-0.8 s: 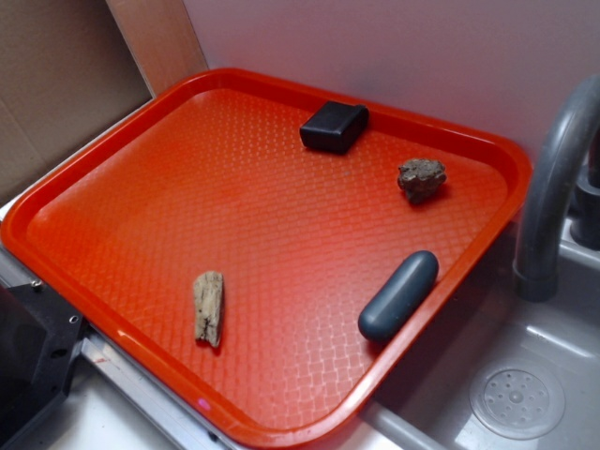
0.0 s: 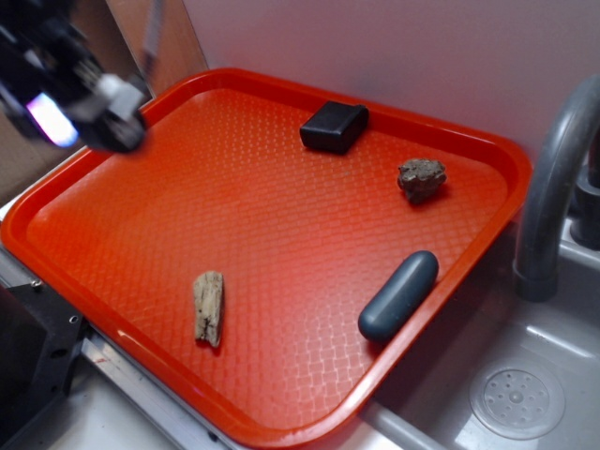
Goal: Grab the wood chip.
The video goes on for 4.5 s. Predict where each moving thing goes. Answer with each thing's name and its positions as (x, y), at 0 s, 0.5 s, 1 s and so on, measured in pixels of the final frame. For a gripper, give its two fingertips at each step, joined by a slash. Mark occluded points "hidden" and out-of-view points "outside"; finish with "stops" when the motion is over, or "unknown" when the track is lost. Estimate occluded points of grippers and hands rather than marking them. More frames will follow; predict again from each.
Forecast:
tan wood chip: (208, 307) (211, 300) (215, 294) (220, 291) (220, 291) (220, 290) (215, 284) (214, 284) (216, 286) (148, 194)
robot's right gripper: (81, 133)/(133, 140) (149, 286)/(214, 297) (172, 314)/(233, 321) (150, 261)/(207, 259) (183, 263)/(252, 264) (193, 281)/(261, 286) (203, 289)/(272, 293) (213, 292)/(267, 302) (224, 283)/(252, 294) (141, 162)/(163, 175)

